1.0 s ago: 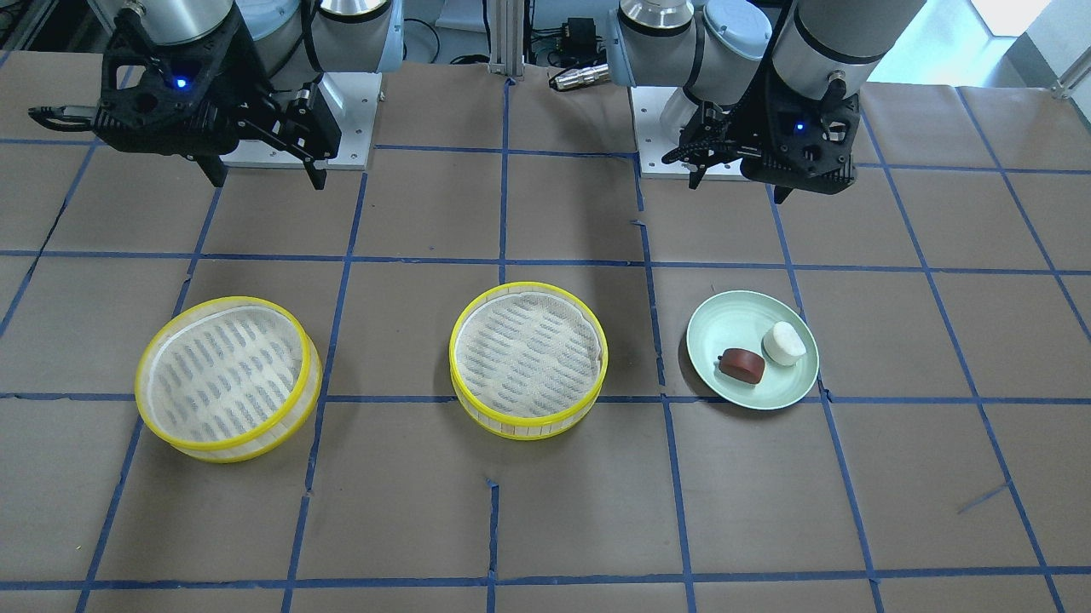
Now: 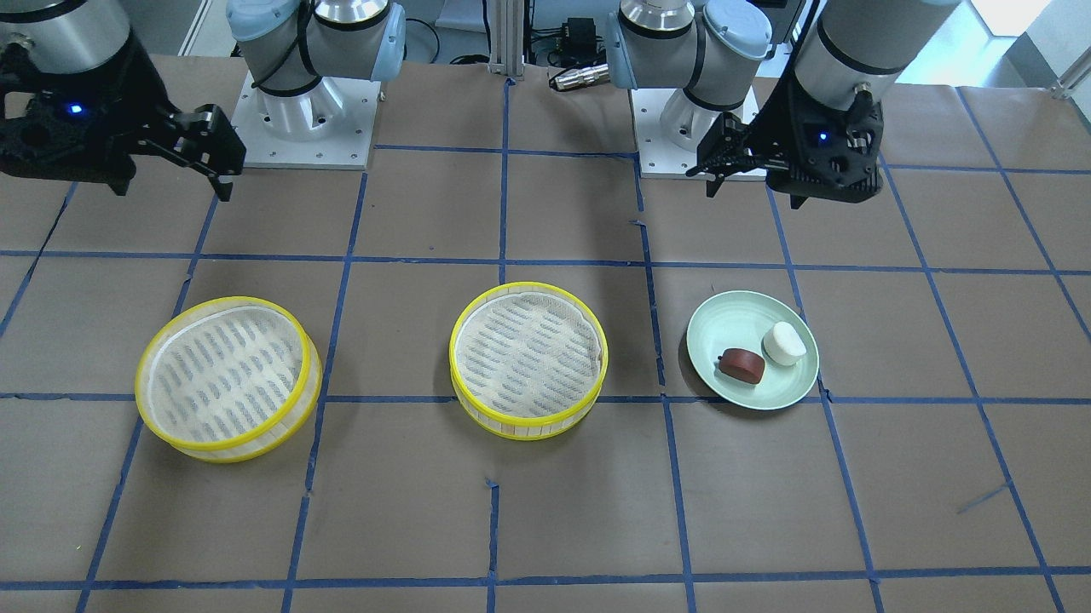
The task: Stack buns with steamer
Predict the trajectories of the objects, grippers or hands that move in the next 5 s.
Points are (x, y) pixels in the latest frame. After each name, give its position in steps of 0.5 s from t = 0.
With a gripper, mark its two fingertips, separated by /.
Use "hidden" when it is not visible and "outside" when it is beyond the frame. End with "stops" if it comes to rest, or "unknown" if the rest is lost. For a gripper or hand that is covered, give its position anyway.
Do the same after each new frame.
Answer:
yellow-rimmed steamer tray: (228, 378) (228, 378) (228, 378) (228, 378) (226, 377) (212, 372) (206, 365) (227, 355) (282, 349) (360, 346) (439, 343)
white bun: (784, 342) (784, 342) (784, 342) (784, 342) (785, 343) (792, 345) (775, 345) (683, 333) hidden hidden hidden
robot's left gripper: (792, 208)/(716, 198) (819, 293)/(749, 288) (827, 338)/(767, 336) (814, 341)/(767, 340) (813, 339)/(767, 339) (797, 343)/(778, 343) (804, 337)/(801, 337) (710, 315)/(707, 315) (582, 341)/(580, 341) (585, 343)/(548, 350) (685, 360)/(621, 363)
robot's right gripper: (215, 194)/(119, 189) (85, 188)/outside (114, 257)/(36, 265) (158, 336)/(94, 344) (165, 364)/(138, 368) (151, 369)/(145, 370) (115, 363)/(109, 364) (128, 351)/(121, 352) (217, 351)/(210, 352) (293, 345)/(286, 345) (338, 336)/(332, 336)

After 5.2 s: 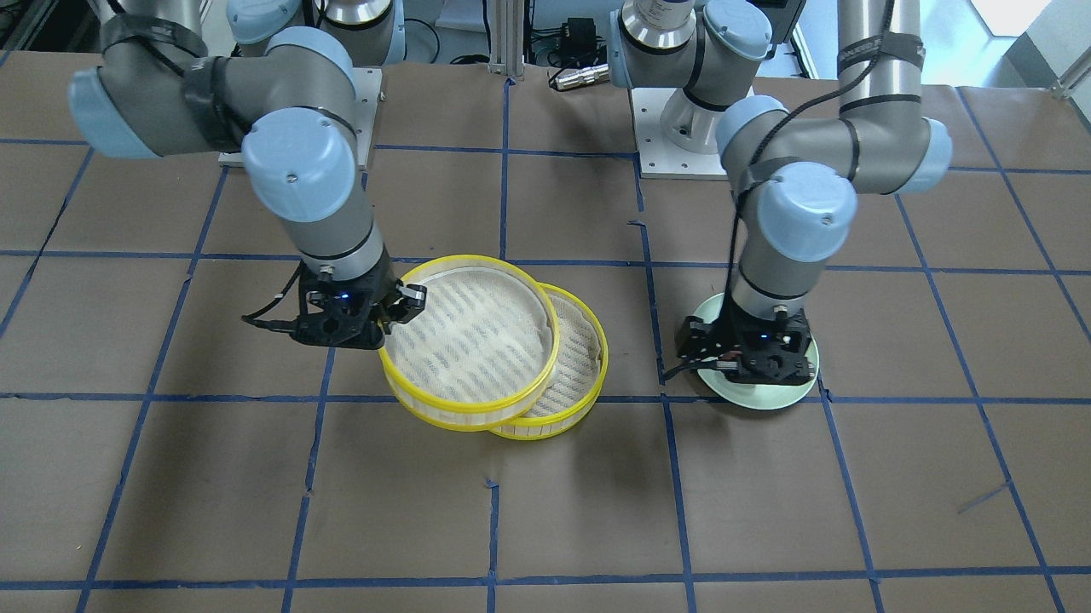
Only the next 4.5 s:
yellow-rimmed steamer tray: (471, 342) (494, 341) (518, 340) (528, 339) stops
brown bun: hidden hidden (740, 364) (748, 357) (763, 344) (720, 329) (640, 313) (583, 323) (536, 345) (490, 367)
robot's left gripper: (756, 368)/(691, 367) (803, 360)/(743, 355) (785, 360)/(729, 356) (765, 362)/(743, 361) (768, 356)/(763, 356) (753, 307)/(747, 306) (601, 305)/(596, 305) (565, 333)/(529, 335) (631, 340)/(564, 339) (773, 258)/(696, 251)
robot's right gripper: (384, 327)/(378, 327) (441, 325)/(434, 325) (451, 328)/(444, 327) (452, 326)/(446, 326) (458, 326)/(442, 325) (436, 311)/(372, 303) (333, 210)/(250, 198) (311, 184)/(223, 174) stops

